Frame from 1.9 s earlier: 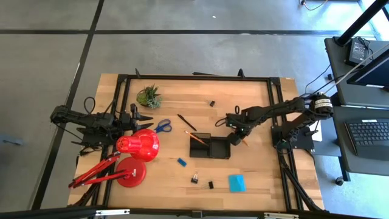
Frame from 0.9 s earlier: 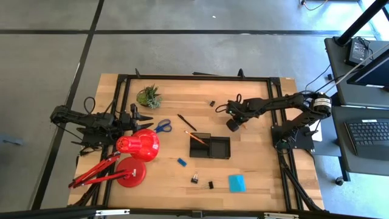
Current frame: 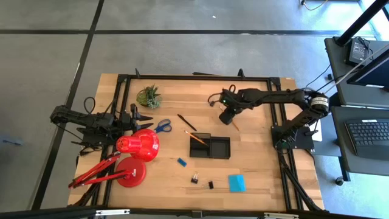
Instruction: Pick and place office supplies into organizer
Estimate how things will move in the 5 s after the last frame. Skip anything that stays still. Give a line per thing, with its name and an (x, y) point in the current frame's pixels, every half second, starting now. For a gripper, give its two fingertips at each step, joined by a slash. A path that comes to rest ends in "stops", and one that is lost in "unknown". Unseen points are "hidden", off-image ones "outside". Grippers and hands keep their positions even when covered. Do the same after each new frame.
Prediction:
robot's right gripper: (228, 112)/(230, 109) (222, 109)/(224, 106) (221, 106)/(224, 103) (221, 107)/(224, 104) (220, 108)/(222, 105) stops

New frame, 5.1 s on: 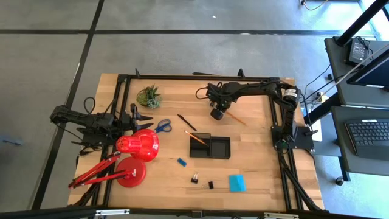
orange pencil: (233, 117) (231, 111) (216, 115) (201, 119) (190, 123) stops
robot's right gripper: (221, 109)/(222, 108) (217, 102)/(217, 102) (209, 102)/(209, 102) (206, 114)/(206, 113) (206, 114)/(206, 114) (206, 114)/(206, 113) (207, 113)/(207, 112) (204, 105)/(205, 96) (201, 115)/(200, 106) (197, 114)/(195, 108) (197, 120)/(195, 114)

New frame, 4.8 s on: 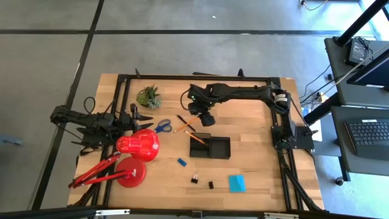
orange pencil: (188, 124) (188, 124) (188, 124) (188, 123) (187, 121) hidden (178, 114) (170, 118) (170, 119) stops
robot's right gripper: (198, 117)/(195, 111) (196, 121)/(194, 115) (197, 121)/(194, 115) (196, 118)/(196, 117) (198, 118)/(198, 117) (196, 108)/(196, 107) (192, 116)/(192, 115) (183, 119)/(183, 118) (183, 122)/(183, 121) stops

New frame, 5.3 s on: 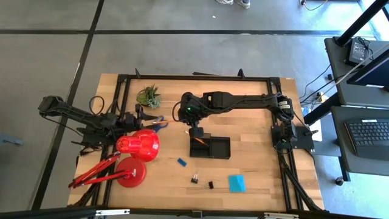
orange pencil: (170, 122) (170, 122) (169, 121) (170, 122) (172, 125) (178, 131) (185, 136) (191, 135) (192, 136) (195, 138) (195, 139)
robot's left gripper: (158, 118)/(159, 124) (159, 120)/(159, 123) (159, 121)/(159, 122) (159, 122)/(159, 123) (159, 125)/(159, 125) (161, 128)/(161, 129) (175, 135)/(175, 135) (183, 132)/(183, 133) (184, 133)/(184, 133) (184, 132)/(184, 134) (180, 123)/(180, 127)
robot's right gripper: (183, 122)/(183, 121) (183, 122)/(183, 121) (183, 122)/(183, 121) (186, 125)/(185, 118) (207, 131)/(205, 122) (216, 127)/(216, 119) stops

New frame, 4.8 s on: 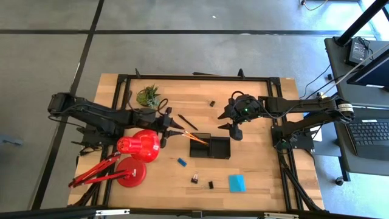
black pen: (188, 122) (188, 122) (188, 122) (188, 122) (188, 122) (188, 122) (189, 122) (190, 121) (192, 118) (194, 115) (196, 111)
robot's left gripper: (184, 129)/(183, 133) (174, 116)/(175, 120) (175, 116)/(176, 120) (182, 114)/(182, 120) (182, 113)/(182, 119) (180, 115)/(180, 120) (180, 116)/(180, 119) (181, 118)/(181, 120) (181, 118)/(181, 119) (183, 115)/(183, 116) (187, 107)/(186, 108)

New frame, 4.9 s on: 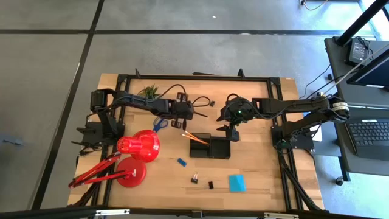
black pen: (195, 113) (199, 105) (199, 111) (199, 116) (199, 121) (200, 120) (200, 120) (201, 120) (202, 120) (203, 119) (203, 116)
robot's left gripper: (185, 109)/(185, 109) (188, 100)/(188, 101) (188, 103)/(188, 104) (188, 108)/(188, 109) (189, 112)/(188, 112) (189, 110)/(189, 110) (189, 110)/(189, 110) (189, 110)/(189, 111) stops
robot's right gripper: (217, 130)/(217, 121) (217, 130)/(217, 121) (220, 130)/(221, 123) (221, 130)/(223, 123) (223, 130)/(225, 123) (214, 124)/(215, 116) (210, 124)/(210, 116) (201, 118)/(202, 111) (194, 117)/(196, 110) (195, 119)/(196, 113) (196, 116)/(196, 115)

